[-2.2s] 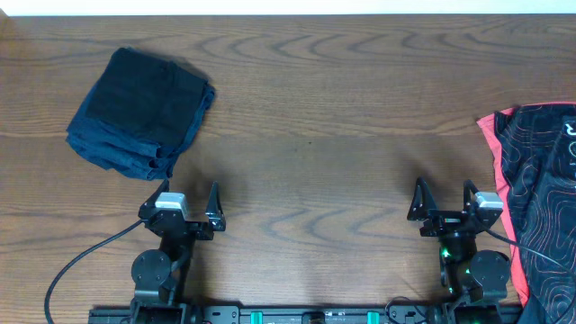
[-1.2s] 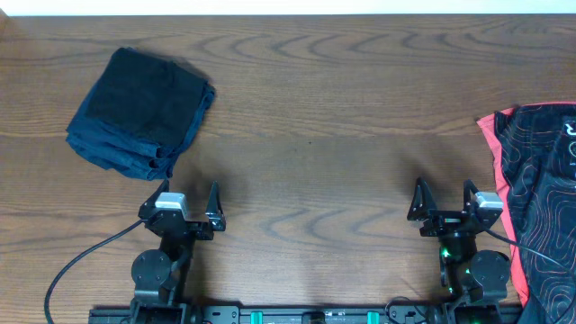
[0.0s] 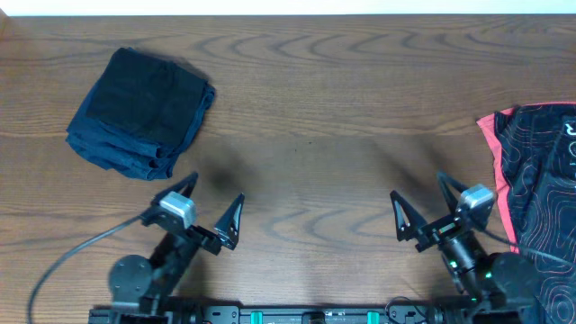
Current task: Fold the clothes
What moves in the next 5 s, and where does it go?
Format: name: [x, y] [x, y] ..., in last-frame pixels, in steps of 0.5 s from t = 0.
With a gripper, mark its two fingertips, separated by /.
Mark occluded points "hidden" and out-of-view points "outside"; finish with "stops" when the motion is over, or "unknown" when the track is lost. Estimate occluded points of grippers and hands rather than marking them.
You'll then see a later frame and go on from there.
black printed cycling jersey: [545, 207] [545, 207] [545, 207] [545, 207] [545, 207] [535, 204] [514, 197] [490, 190] [451, 185] [436, 184] [436, 184]
robot's left gripper: [199, 174]/[243, 195] [204, 156]/[246, 157] [211, 156]/[251, 150] [212, 154]/[252, 149] [210, 153]/[250, 148] [208, 154]/[249, 149] [208, 159]/[248, 154] [200, 156]/[243, 154] [187, 165]/[233, 162] [200, 169]/[242, 164] [240, 169]/[270, 166]
robot's right gripper: [393, 193]/[434, 175] [392, 153]/[434, 155] [452, 105]/[492, 125] [482, 104]/[508, 122] [501, 128]/[510, 135] [516, 121]/[516, 121] [517, 75]/[517, 75] [367, 80]/[367, 80] [286, 139]/[314, 124] [375, 89]/[404, 91] [377, 105]/[405, 108]

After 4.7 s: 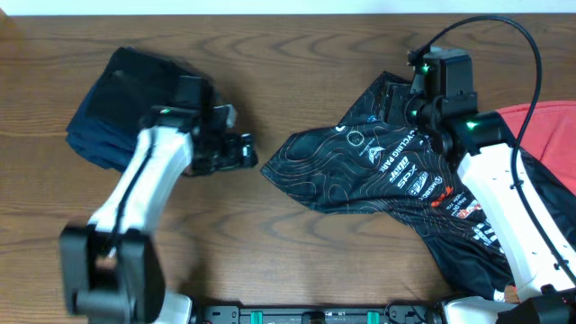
black printed cycling jersey: [436, 184] [436, 184] [431, 184] [413, 187] [398, 190] [398, 190] [398, 190] [405, 184] [399, 189] [393, 195] [389, 199]
robot's left gripper: [222, 165]/[257, 161] [251, 165]/[278, 164] [271, 176]/[272, 176] [237, 216]/[238, 216] [231, 218]/[232, 219] [232, 217]/[233, 217] [231, 216]/[232, 216] [229, 216]/[230, 216] [213, 209]/[214, 209] [178, 142]/[180, 142] [186, 174]/[191, 174]
robot's right gripper: [377, 97]/[405, 100] [378, 106]/[404, 109] [379, 108]/[405, 111] [380, 101]/[405, 104] [351, 92]/[374, 94] [348, 105]/[368, 109] [359, 103]/[359, 103] [379, 70]/[379, 70] [385, 64]/[385, 64] [500, 38]/[500, 38] [383, 99]/[402, 104]

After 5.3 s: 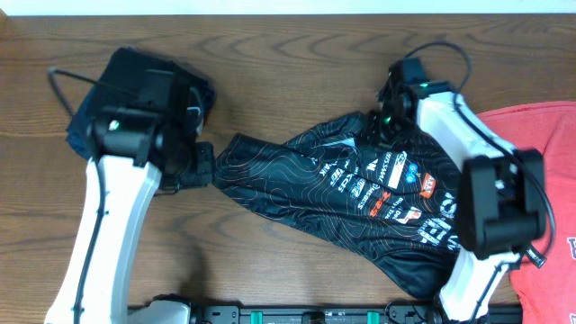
robot's left gripper: [194, 175]/[204, 175] [201, 170]/[211, 169] [200, 167]/[210, 166] [200, 167]/[210, 167] [200, 167]/[210, 167] [200, 167]/[210, 166] [200, 163]/[218, 162] [208, 171]/[235, 168] [208, 164]/[222, 162] [225, 169]/[226, 169] [225, 180]/[226, 179]
robot's right gripper: [357, 143]/[373, 148] [356, 157]/[370, 161] [370, 148]/[386, 147] [357, 174]/[374, 169] [358, 166]/[372, 163] [369, 160]/[369, 160] [403, 115]/[403, 115] [400, 108]/[400, 108] [398, 109]/[398, 109] [406, 103]/[406, 103] [407, 103]/[407, 103]

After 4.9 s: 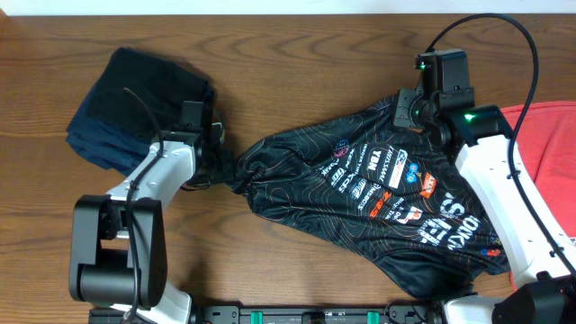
black printed cycling jersey: [392, 190] [378, 186] [338, 170] [363, 198] [337, 223] [355, 149] [350, 141] [347, 153] stops
robot's left gripper: [224, 175]/[225, 175] [208, 146]/[209, 146] [134, 141]/[136, 141] [7, 229]/[10, 230] [14, 169]/[17, 169] outside outside [156, 3]/[208, 4] [98, 99]/[167, 92] [154, 182]/[206, 177] [171, 223]/[217, 216]
robot's right gripper: [407, 103]/[407, 103] [427, 82]/[427, 82] outside outside outside outside [482, 13]/[498, 19] [518, 25]/[564, 51] [555, 70]/outside [484, 158]/[525, 182] [470, 192]/[511, 218]

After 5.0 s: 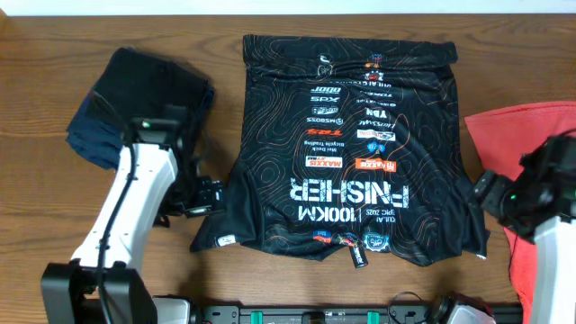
black printed cycling jersey: [347, 153] [347, 153] [347, 153] [346, 154] [341, 158] [335, 163] [330, 167] stops
robot's left gripper: [174, 224]/[219, 217] [188, 236]/[230, 224] [189, 236]/[231, 223] [188, 233]/[230, 220] [210, 224]/[228, 219] [207, 232]/[208, 231] [156, 213]/[157, 213] [129, 210]/[157, 193] [172, 161]/[200, 152] [245, 166]/[266, 168] [273, 215]/[274, 215]
robot's right gripper: [470, 195]/[508, 221] [469, 223]/[493, 247] [500, 254]/[500, 254] [496, 231]/[510, 254] [475, 227]/[489, 249] [479, 248]/[479, 248] [495, 248]/[496, 250] [507, 197]/[515, 210] [445, 98]/[466, 104] [433, 99]/[445, 103] [450, 89]/[459, 92]

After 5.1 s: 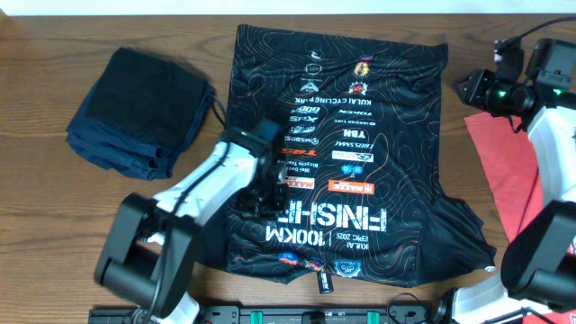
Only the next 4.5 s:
black printed cycling jersey: [327, 168] [322, 171] [314, 171] [312, 171] [335, 171] [352, 175] [348, 175] [334, 177] [336, 177] [365, 176]
red T-shirt: [536, 191] [536, 191] [536, 191] [537, 192] [539, 195] [544, 205] stops
robot's left gripper: [276, 225]/[277, 225] [249, 246]/[249, 246] [196, 218]/[196, 217] [177, 201]/[182, 197] [183, 189]/[190, 185] [220, 179]/[230, 177] [229, 186]/[230, 186] [190, 182]/[193, 181] [194, 181]/[212, 176] [196, 170]/[219, 164]
robot's right gripper: [453, 84]/[462, 88] [448, 92]/[457, 96] [426, 94]/[437, 97] [419, 93]/[419, 93] [482, 140]/[482, 140] [521, 123]/[526, 127] [454, 94]/[458, 96] [401, 78]/[403, 78] [378, 93]/[378, 93] [468, 112]/[468, 112]

